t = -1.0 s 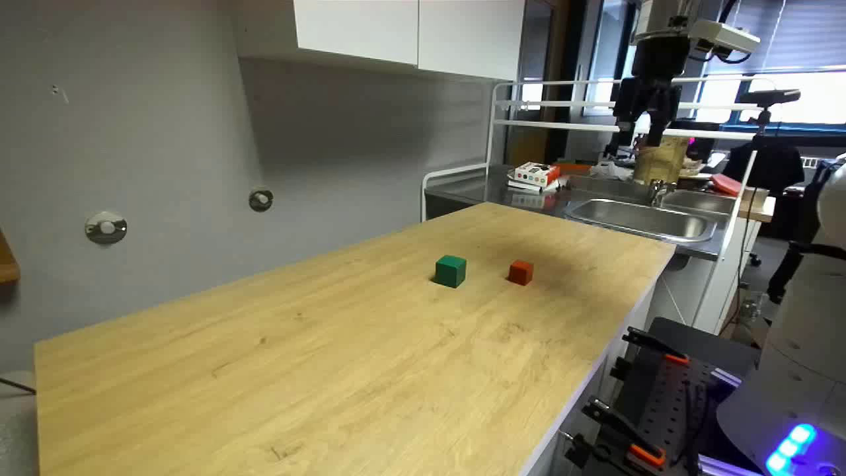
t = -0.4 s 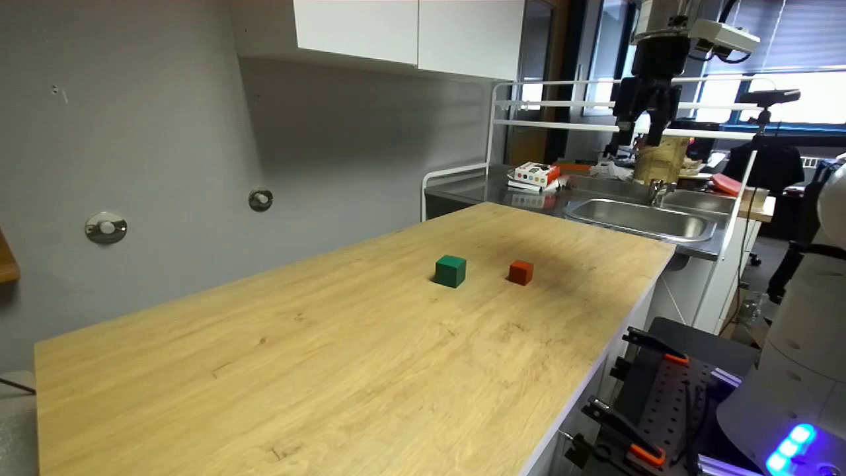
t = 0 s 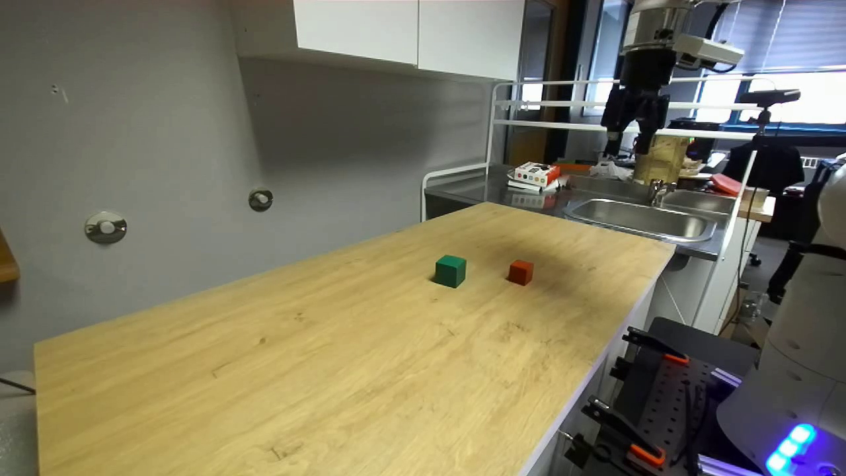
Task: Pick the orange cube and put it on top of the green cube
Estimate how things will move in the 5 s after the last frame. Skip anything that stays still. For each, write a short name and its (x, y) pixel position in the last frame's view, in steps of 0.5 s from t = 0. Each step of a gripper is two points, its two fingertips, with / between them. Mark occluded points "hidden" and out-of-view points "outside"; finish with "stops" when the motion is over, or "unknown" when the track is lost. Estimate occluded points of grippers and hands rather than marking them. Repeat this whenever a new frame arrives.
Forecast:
gripper: (640, 153)/(612, 155) (588, 193)/(562, 198) (556, 238)/(534, 248) (534, 260)/(512, 272) (523, 268)/(502, 279) (516, 268)/(507, 272) (504, 261)/(501, 262) (518, 250)/(504, 258) (545, 259)/(523, 271) (549, 270)/(536, 278) (545, 268)/(530, 277)

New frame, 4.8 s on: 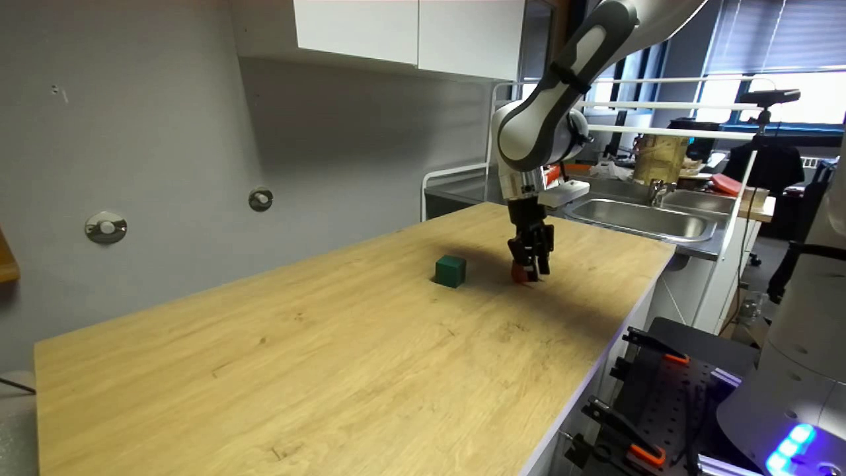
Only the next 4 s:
orange cube: (522, 271) (522, 271) (522, 271) (521, 269) (518, 266) (508, 261) (491, 257) (473, 252) (463, 250)
gripper: (544, 272)/(534, 278) (545, 261)/(524, 273) (542, 261)/(521, 274) (536, 270)/(522, 279) (530, 269)/(521, 275) (520, 262)/(511, 269) (500, 253)/(492, 261) (486, 250)/(477, 259) (478, 251)/(470, 261)

